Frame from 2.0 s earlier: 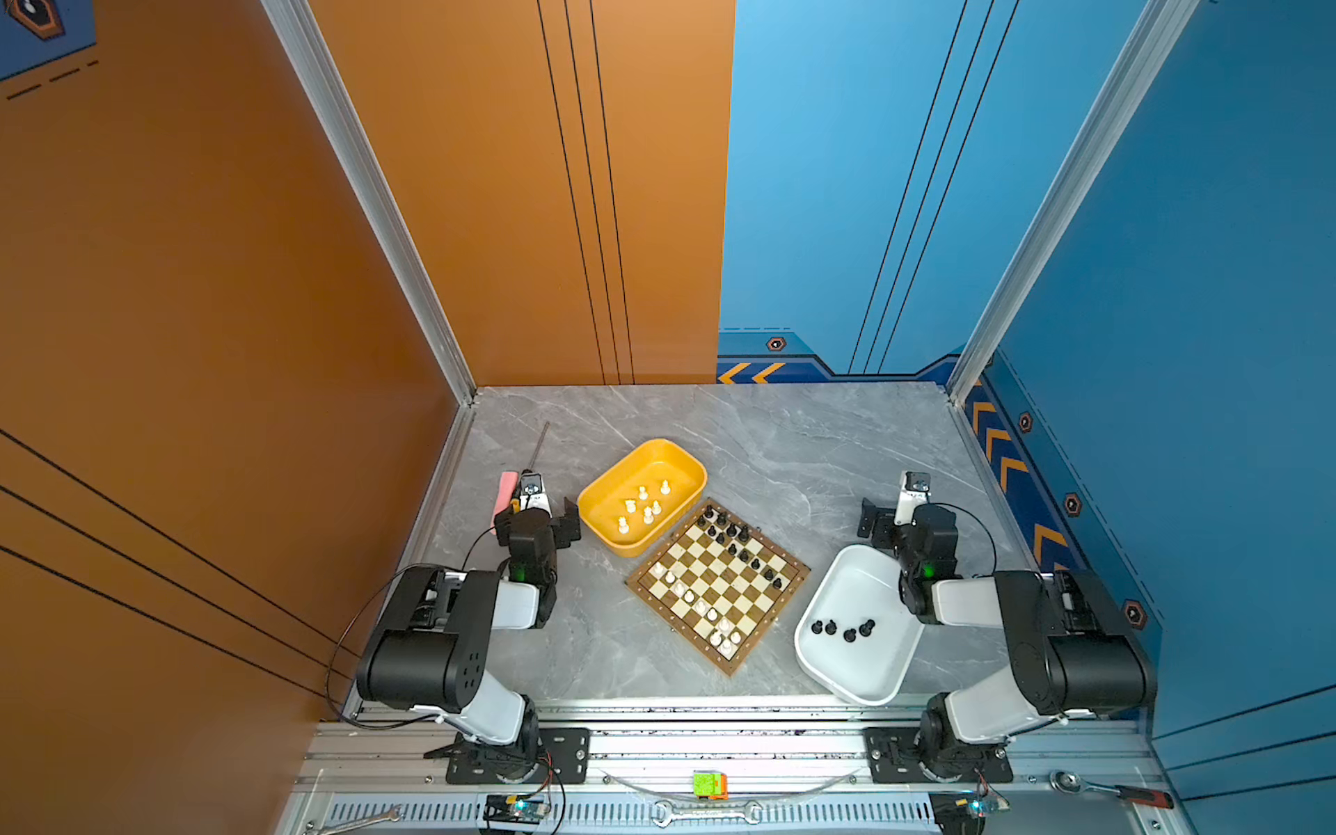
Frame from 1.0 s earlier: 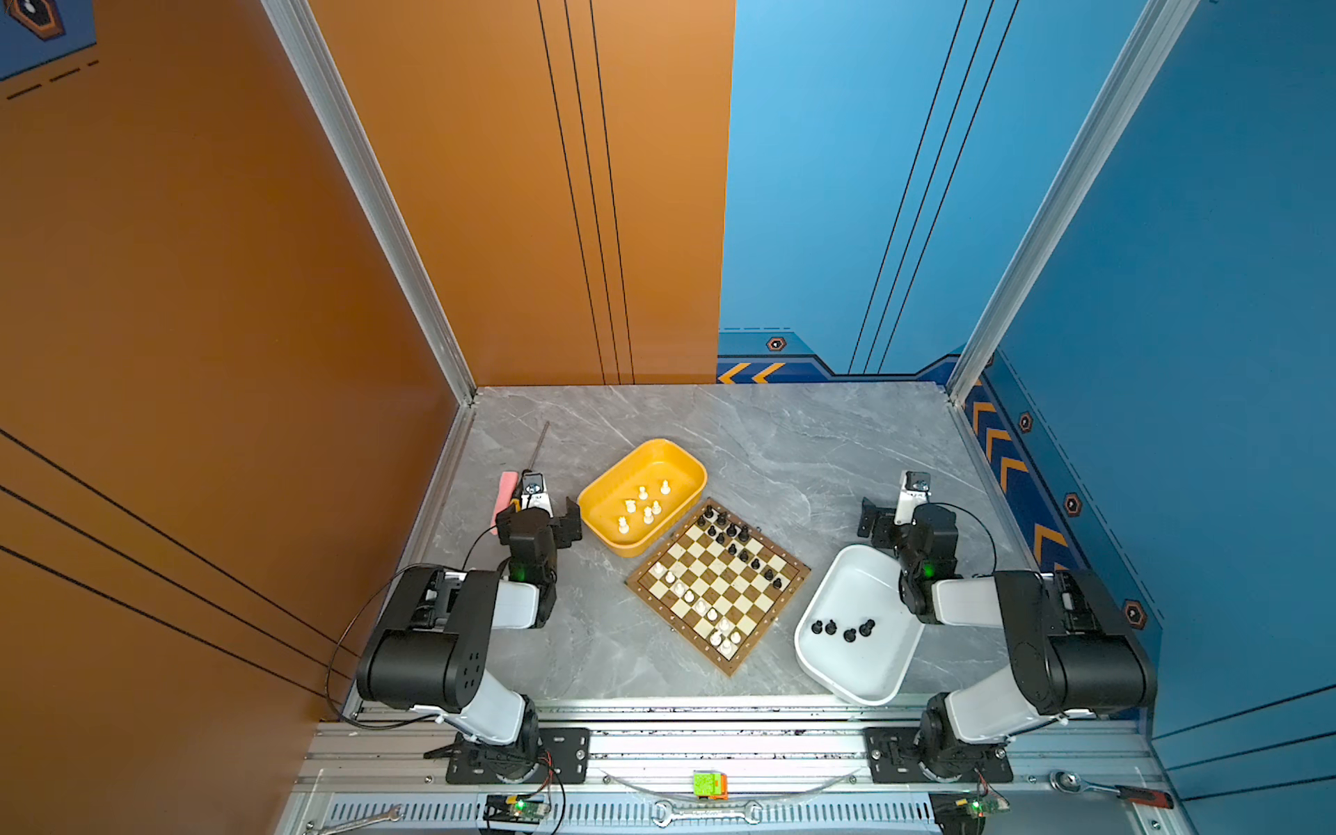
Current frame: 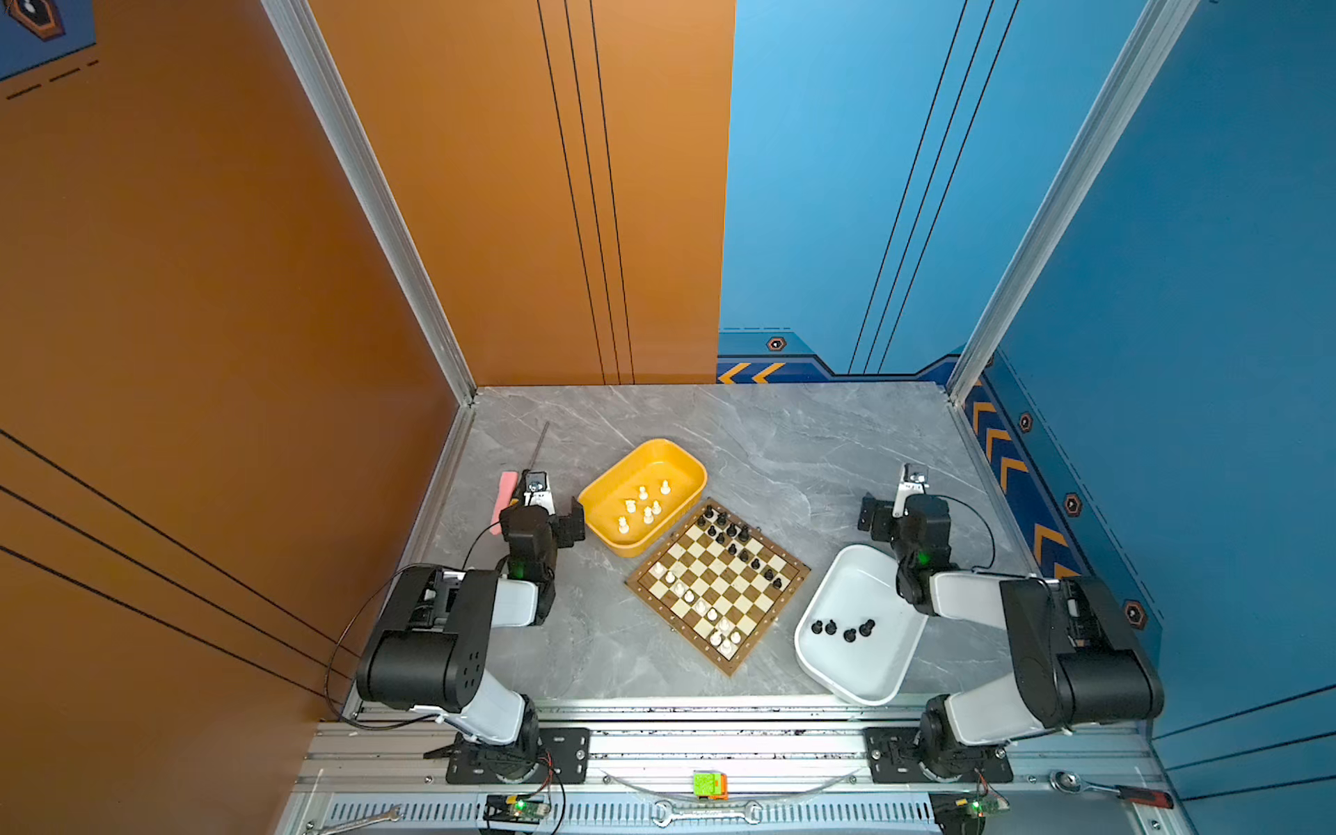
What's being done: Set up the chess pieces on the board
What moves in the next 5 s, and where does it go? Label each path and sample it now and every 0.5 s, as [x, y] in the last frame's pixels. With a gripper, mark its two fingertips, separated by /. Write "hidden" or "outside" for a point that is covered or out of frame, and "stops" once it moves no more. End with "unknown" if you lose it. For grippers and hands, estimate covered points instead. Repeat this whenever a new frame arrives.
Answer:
black chess piece: [866, 626] [866, 626] [866, 626] [866, 626] [866, 626] [866, 626] [866, 626] [866, 626] [865, 623] [863, 610] [845, 564]
robot's left gripper: [524, 504]/[574, 501] [530, 456]/[583, 456] [610, 469]/[664, 483] [670, 476]/[719, 503] [682, 479]/[730, 510] [686, 486]/[733, 518] [686, 487]/[734, 519] [685, 488]/[733, 520] [684, 489]/[732, 521] [678, 489]/[726, 521] [662, 490]/[712, 520]
robot's right gripper: [869, 496]/[921, 502] [905, 452]/[961, 465] [871, 535]/[909, 546] [876, 585]/[910, 602] [876, 613]/[902, 628] [865, 616]/[885, 629] [864, 618]/[880, 629] [865, 624]/[877, 632] [866, 626]/[875, 632] [864, 612]/[871, 616] [852, 556]/[859, 560]

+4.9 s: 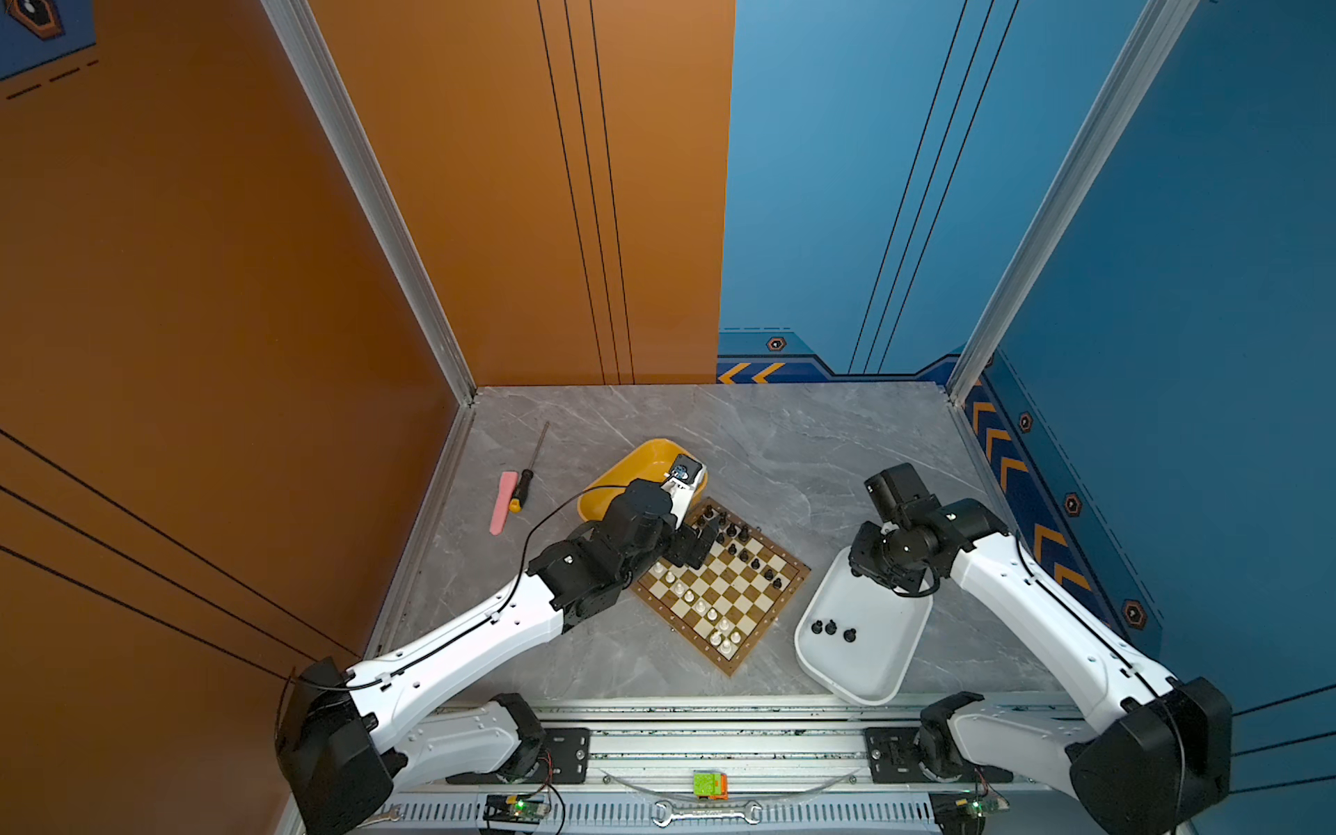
black chess piece: [858, 572] [793, 532] [758, 534] [756, 534] [755, 534] [754, 534] [754, 534] [754, 534] [754, 534] [754, 534] hidden
robot's left gripper: [667, 488]/[716, 520] [629, 511]/[681, 536] [603, 524]/[657, 544] [594, 523]/[649, 541] [593, 523]/[648, 540] [593, 523]/[648, 540] [592, 523]/[647, 540] [588, 520]/[644, 536] [590, 521]/[646, 538] [637, 516]/[687, 538] [726, 511]/[769, 546]
robot's right gripper: [859, 568]/[866, 572] [794, 528]/[801, 530] [760, 534]/[766, 535] [755, 537]/[761, 538] [756, 536]/[763, 536] [754, 533]/[762, 534] [751, 539]/[761, 540] [746, 539]/[764, 540] [746, 528]/[770, 531] [804, 547]/[827, 550] [856, 619]/[876, 626]

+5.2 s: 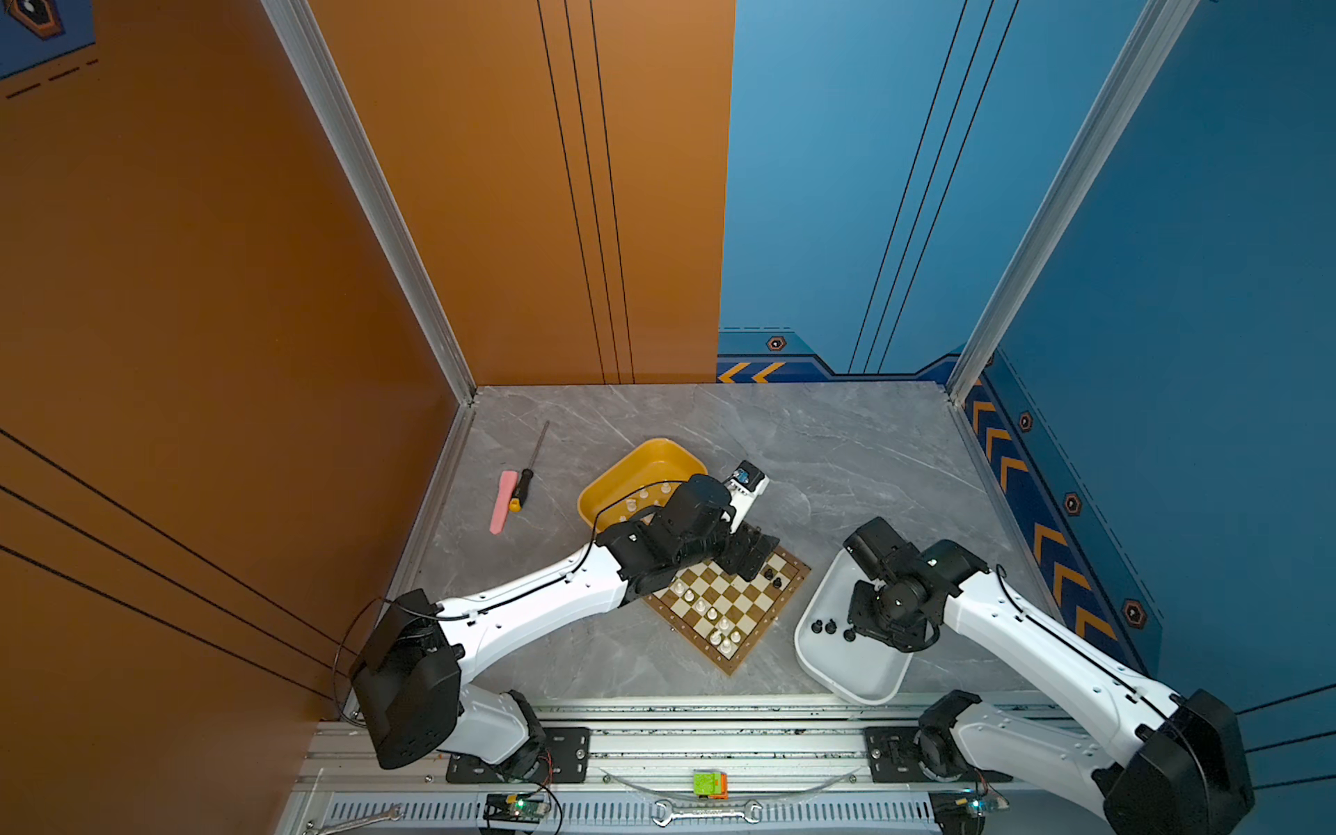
black chess piece: [850, 635] [850, 635] [850, 635] [850, 635] [850, 635] [852, 637] [852, 637] [851, 636] [847, 612] [827, 569] [788, 546]
robot's left gripper: [734, 509]/[777, 544] [732, 513]/[775, 549] [728, 514]/[772, 549] [729, 510]/[774, 546] [727, 513]/[771, 550] [726, 512]/[770, 549] [723, 514]/[767, 551] [722, 514]/[765, 552] [715, 509]/[759, 547] [664, 505]/[712, 535] [617, 511]/[668, 532]
robot's right gripper: [859, 628]/[877, 635] [854, 626]/[871, 634] [850, 627]/[867, 634] [848, 629]/[861, 635] [848, 629]/[862, 635] [850, 632]/[862, 637] [850, 633]/[861, 637] [848, 633]/[855, 636] [850, 615]/[855, 617] [836, 561]/[841, 562] [781, 544]/[786, 544]

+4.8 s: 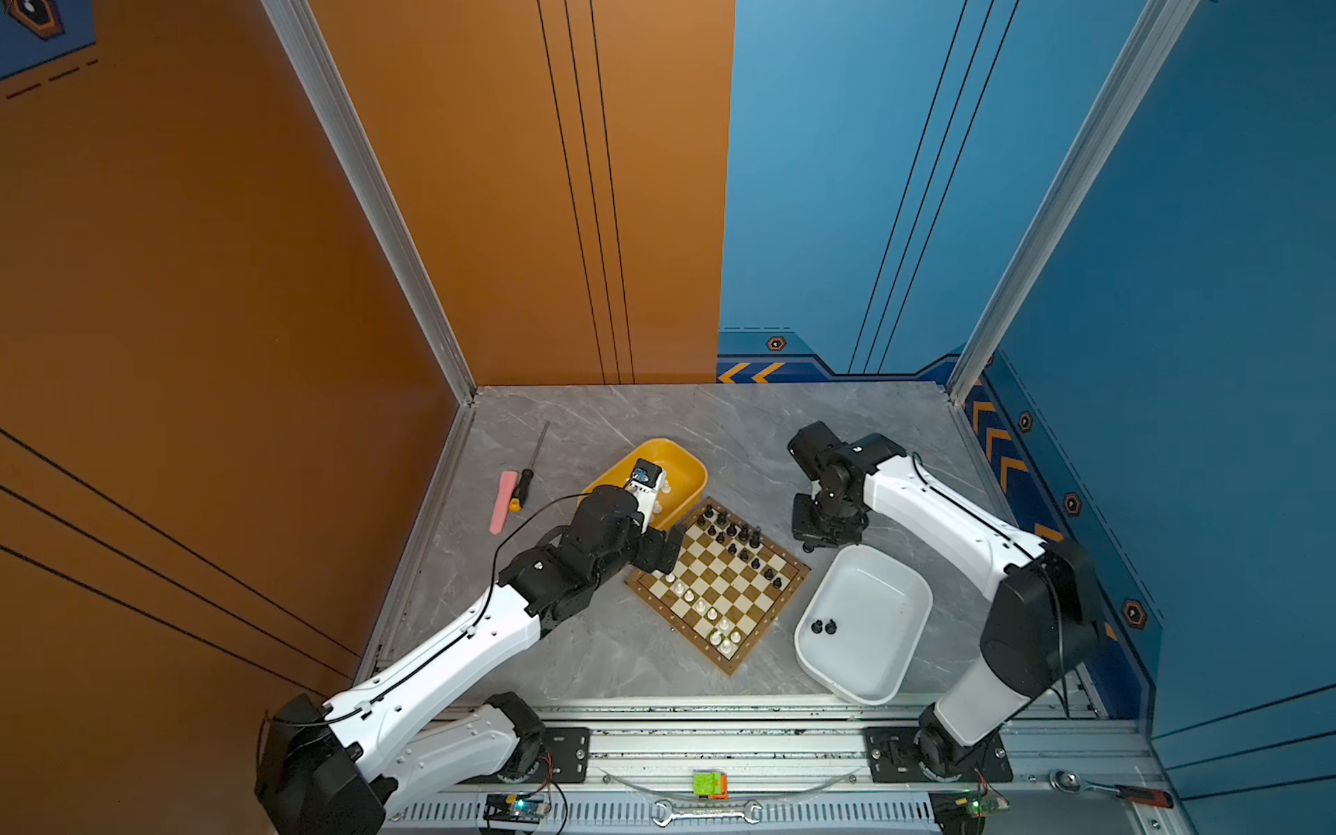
black chess piece: [808, 545] [768, 547] stops
black chess piece: [831, 626] [831, 626] [831, 626] [831, 626] [831, 626] [831, 626] [831, 626] [831, 626] [831, 626] [833, 620] [835, 587]
robot's left gripper: [635, 505]/[685, 529] [598, 516]/[651, 532] [589, 516]/[642, 530] [588, 516]/[641, 530] [587, 515]/[640, 529] [593, 516]/[646, 528] [660, 519]/[707, 541] [689, 515]/[735, 542] stops
robot's right gripper: [809, 544]/[814, 545] [766, 547]/[771, 547] [768, 548]/[772, 548] [764, 548]/[772, 549] [759, 547]/[780, 548] [772, 530]/[794, 532] [835, 601]/[852, 604] [834, 615]/[847, 618] [829, 621]/[842, 624] [831, 623]/[835, 624] [839, 586]/[843, 587]

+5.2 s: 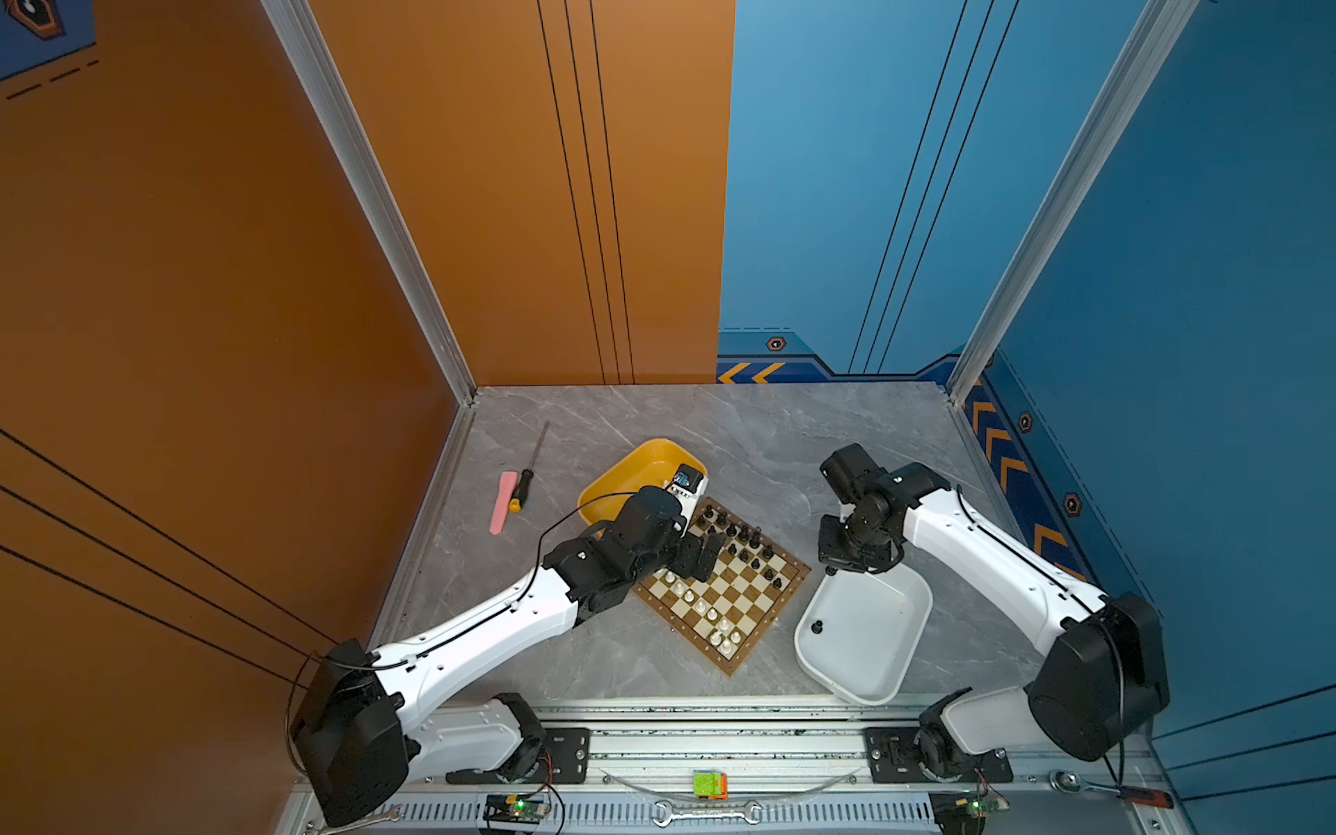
black chess piece: [831, 568] [796, 557] [784, 558] stops
robot's left gripper: [675, 514]/[723, 540] [642, 511]/[693, 533] [621, 515]/[673, 533] [612, 513]/[665, 529] [609, 514]/[662, 530] [610, 515]/[663, 531] [615, 517]/[667, 533] [636, 517]/[685, 535] [663, 515]/[710, 537] stops
robot's right gripper: [832, 565]/[836, 566] [795, 547]/[799, 548] [784, 557]/[788, 558] [777, 557]/[780, 557] [775, 556]/[779, 556] [772, 555]/[784, 555] [775, 548]/[789, 549] [799, 553]/[815, 555] [825, 617]/[839, 619] [811, 619]/[825, 622] [812, 619]/[820, 620]

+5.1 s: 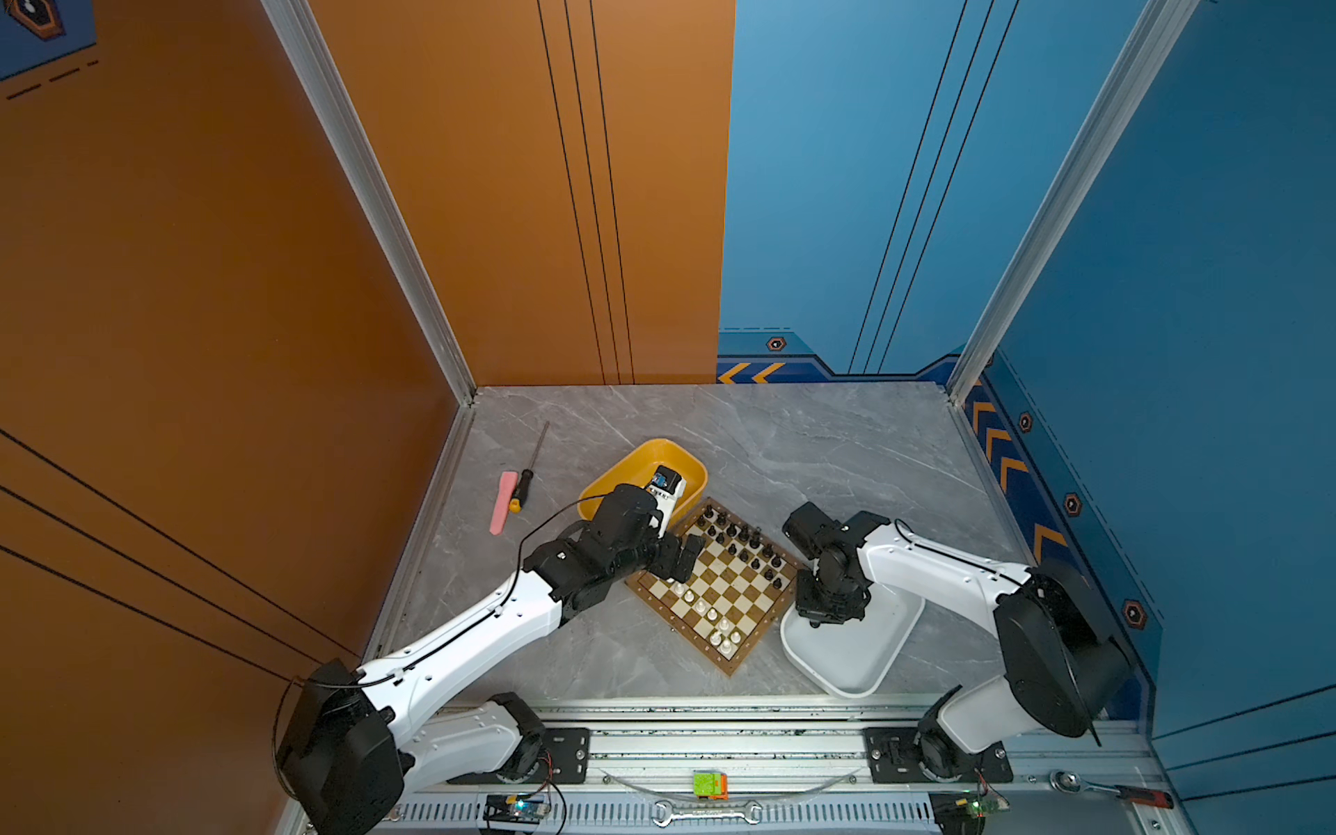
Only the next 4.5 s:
black chess piece: [814, 622] [820, 598] [819, 556] [800, 562] [791, 566] stops
white plastic tray: [852, 620] [852, 620] [852, 620] [852, 620] [852, 620] [852, 620] [852, 620] [852, 620] [863, 607] [881, 587]
robot's left gripper: [656, 519]/[703, 543] [657, 519]/[704, 542] [651, 512]/[699, 534] [629, 505]/[679, 523] [623, 506]/[674, 524] [623, 506]/[674, 523] [622, 505]/[673, 522] [624, 505]/[674, 521] [627, 506]/[677, 522] [616, 502]/[667, 518]
robot's right gripper: [814, 619]/[820, 620] [828, 597]/[833, 599] [816, 546]/[821, 547] [798, 560]/[803, 561] [791, 565]/[796, 565] [789, 565]/[794, 566] [785, 562]/[800, 564] [835, 536]/[849, 540] [852, 583]/[866, 588] [904, 513]/[916, 520]

